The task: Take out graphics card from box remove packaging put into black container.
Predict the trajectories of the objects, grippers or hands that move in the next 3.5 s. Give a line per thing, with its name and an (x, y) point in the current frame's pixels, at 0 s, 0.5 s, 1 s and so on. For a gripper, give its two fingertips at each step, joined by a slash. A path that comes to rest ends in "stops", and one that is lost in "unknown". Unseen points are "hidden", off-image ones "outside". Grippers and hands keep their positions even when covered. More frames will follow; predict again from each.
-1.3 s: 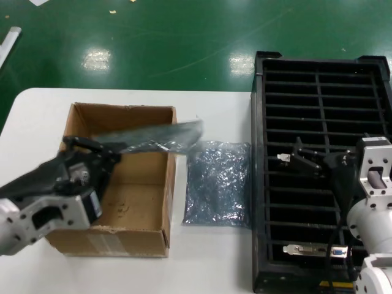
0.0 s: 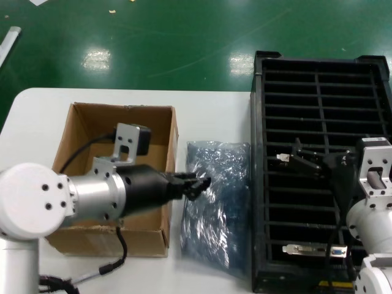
translucent anti-static bag: (216, 225) (211, 250) stops
robot's left gripper: (195, 175)/(203, 178) (136, 93)/(164, 111) (111, 58)/(160, 101) (147, 75)/(199, 124) (153, 90)/(210, 135) (128, 110)/(190, 143) (83, 148)/(148, 163) (60, 174)/(124, 181)
robot's right gripper: (295, 141)/(360, 137) (295, 141)/(360, 137) (290, 146)/(355, 141) (285, 157)/(348, 148) (290, 165)/(353, 154) (306, 171)/(370, 162) (328, 181)/outside (340, 188)/outside

